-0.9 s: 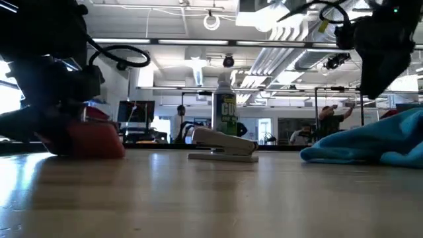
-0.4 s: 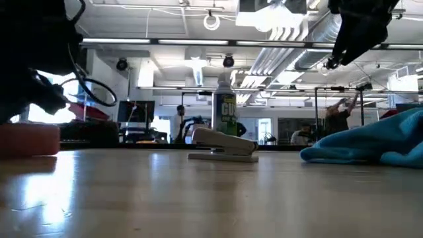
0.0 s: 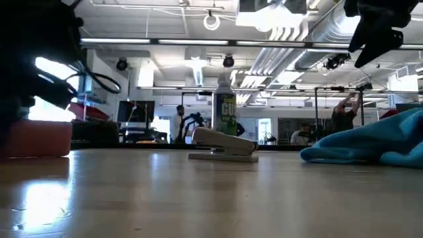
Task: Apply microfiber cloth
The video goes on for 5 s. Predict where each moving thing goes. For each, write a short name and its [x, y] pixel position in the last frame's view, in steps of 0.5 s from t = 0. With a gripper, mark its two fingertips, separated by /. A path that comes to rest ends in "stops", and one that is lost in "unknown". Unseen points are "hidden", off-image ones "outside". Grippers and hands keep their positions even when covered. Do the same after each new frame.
flat red case: [30, 139] [46, 155] stops
left gripper: [3, 145]/[1, 139] [44, 133]/[40, 130] [88, 102]/[86, 94] [133, 71]/[132, 59] [140, 61]/[140, 47] [126, 60]/[123, 48] [105, 49]/[105, 44] [101, 46]/[101, 42] stops
right gripper: [356, 67]/[350, 52] [354, 76]/[350, 65] [351, 58]/[352, 46] [348, 40]/[353, 27] [346, 34]/[349, 27] [332, 61]/[332, 57] [333, 72]/[333, 68] stops

